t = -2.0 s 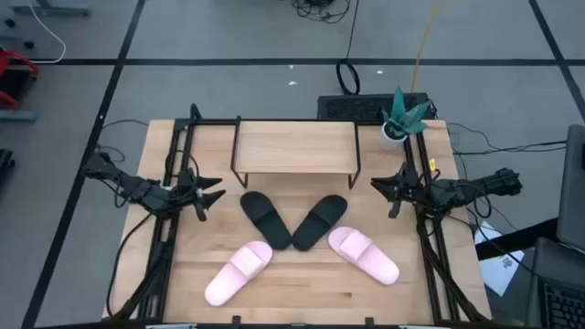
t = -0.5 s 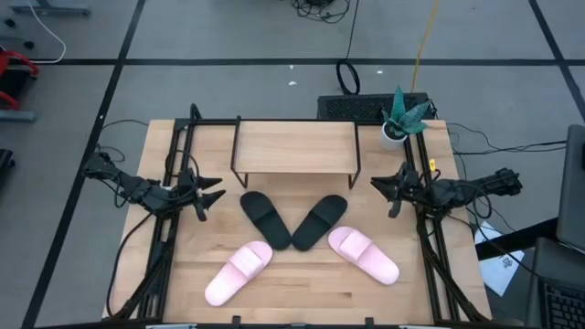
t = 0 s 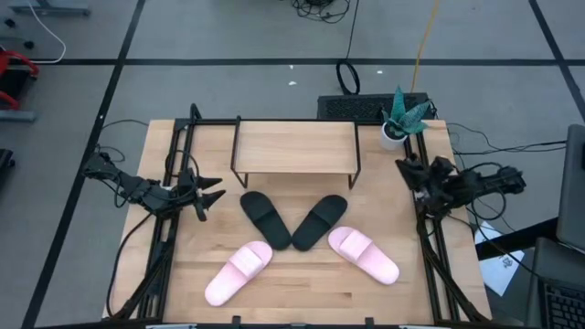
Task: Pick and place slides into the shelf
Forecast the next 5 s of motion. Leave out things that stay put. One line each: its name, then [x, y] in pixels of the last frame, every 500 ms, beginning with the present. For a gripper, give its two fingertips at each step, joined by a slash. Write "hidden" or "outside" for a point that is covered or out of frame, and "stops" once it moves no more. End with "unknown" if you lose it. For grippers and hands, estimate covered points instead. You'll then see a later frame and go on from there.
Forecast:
robot's left gripper: [223, 180]/[226, 191] [222, 179]/[225, 189] [220, 204]/[212, 215] [221, 217]/[212, 230] [239, 255]/[228, 271] [244, 265]/[233, 281] [252, 242]/[249, 257] [252, 240]/[251, 253] [251, 238]/[251, 251] [257, 242]/[260, 254] [259, 245]/[263, 257]
robot's right gripper: [398, 163]/[397, 161] [420, 157]/[418, 154] [407, 153]/[406, 149] [402, 157]/[401, 154] [378, 200]/[376, 195] [344, 226]/[343, 221] [337, 219]/[338, 215] [316, 229]/[317, 225] [324, 238]/[325, 235] [322, 240]/[323, 237] [308, 236]/[309, 233]

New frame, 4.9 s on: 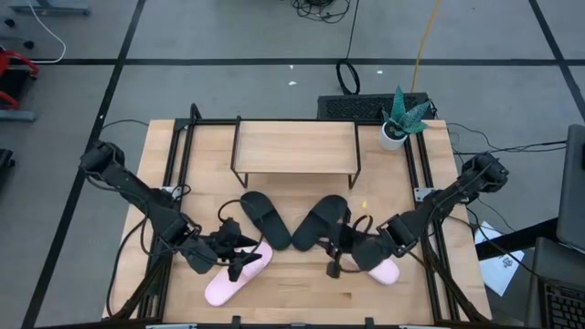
robot's right gripper: [309, 238]/[310, 234] [317, 237]/[318, 234] [323, 240]/[328, 230] [328, 241]/[333, 231] [324, 247]/[328, 239] [344, 237]/[349, 229] [340, 218]/[345, 210] [338, 214]/[343, 205] [337, 216]/[342, 209] [335, 210]/[340, 203] [331, 213]/[335, 207]

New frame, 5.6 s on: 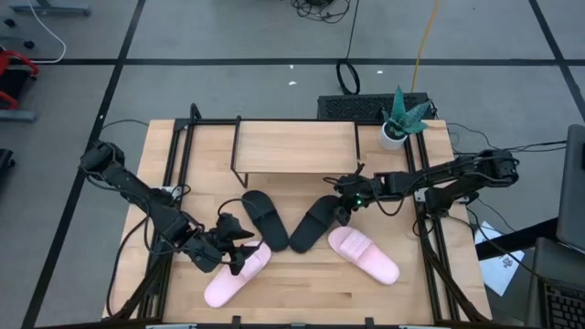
black slide: [316, 224] [315, 225] [315, 226] [312, 233] [310, 235] [313, 233] [318, 229] [317, 229] [318, 220] [315, 207] [302, 202]
robot's left gripper: [255, 236]/[260, 248] [255, 236]/[260, 248] [255, 235]/[260, 247] [255, 234]/[260, 246] [255, 234]/[260, 246] [255, 234]/[260, 246] [255, 235]/[260, 247] [256, 235]/[261, 247] [262, 237]/[266, 249] [266, 231]/[268, 244] [258, 202]/[260, 219]
robot's right gripper: [327, 211]/[331, 205] [328, 213]/[332, 207] [326, 218]/[330, 213] [323, 223]/[325, 220] [323, 222]/[323, 222] [324, 224]/[324, 224] [333, 223]/[333, 223] [334, 217]/[334, 217] [338, 207]/[338, 207] [336, 195]/[336, 195] [322, 194]/[322, 194]

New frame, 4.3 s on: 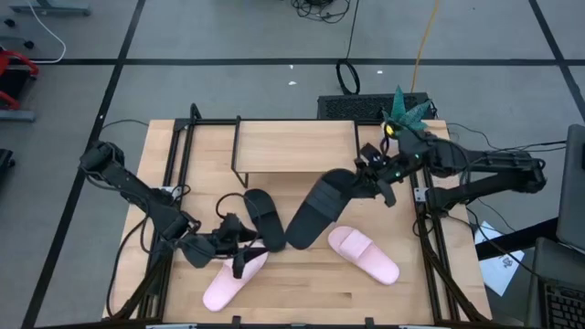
black slide: [321, 208] [307, 204] [293, 199] [284, 197] [283, 188] [285, 161] [281, 145] [277, 127] stops
robot's left gripper: [266, 237]/[270, 250] [257, 210]/[258, 226] [257, 194]/[261, 212] [253, 179]/[260, 196] [255, 173]/[262, 190] [236, 161]/[244, 178] [238, 167]/[245, 181] [236, 164]/[244, 178] [227, 143]/[239, 155] [242, 147]/[251, 157] [244, 153]/[252, 158]
robot's right gripper: [340, 196]/[340, 196] [328, 197]/[328, 197] [311, 184]/[311, 184] [303, 176]/[303, 176] [301, 172]/[301, 172] [308, 143]/[308, 143] [301, 125]/[301, 125] [296, 104]/[296, 104] stops

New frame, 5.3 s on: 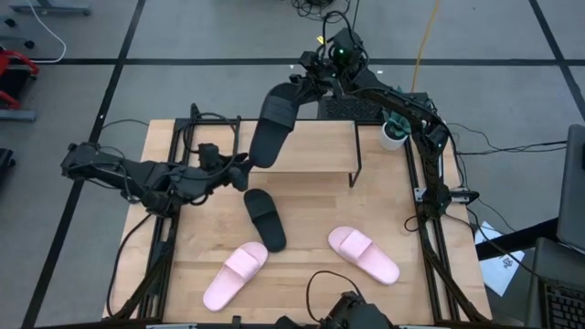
black slide: [275, 124] [273, 131] [269, 127] [264, 123] [261, 119] [263, 115] [266, 111] [266, 110] [266, 110] [267, 114] [272, 123]
robot's left gripper: [249, 153]/[258, 157] [257, 154]/[265, 158] [263, 160]/[265, 160] [262, 157]/[263, 158] [250, 147]/[251, 147] [247, 139]/[249, 139] [258, 141]/[259, 141] [263, 141]/[264, 141] [262, 139]/[263, 139] [264, 144]/[265, 144] [265, 153]/[267, 154]
robot's right gripper: [293, 105]/[293, 105] [291, 110]/[291, 110] [291, 112]/[290, 112] [294, 108]/[291, 107] [307, 90]/[304, 89] [308, 102]/[304, 100] [317, 118]/[312, 115] [315, 127]/[310, 125] [313, 133]/[308, 130] [319, 131]/[314, 127] [279, 109]/[277, 104]

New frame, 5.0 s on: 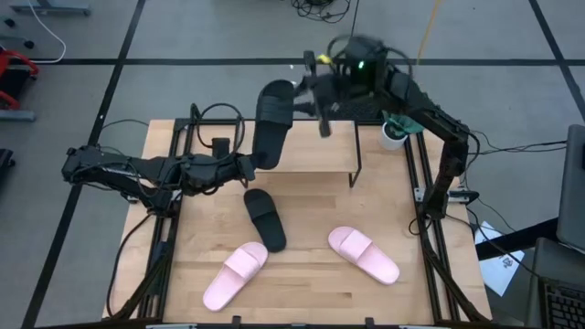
robot's right gripper: [279, 109]/[277, 104] [278, 124]/[278, 119] [280, 126]/[281, 121] [278, 128]/[278, 123] [280, 118]/[280, 114] [275, 115]/[276, 111] [276, 107]/[276, 106] [278, 104]/[278, 104] stops

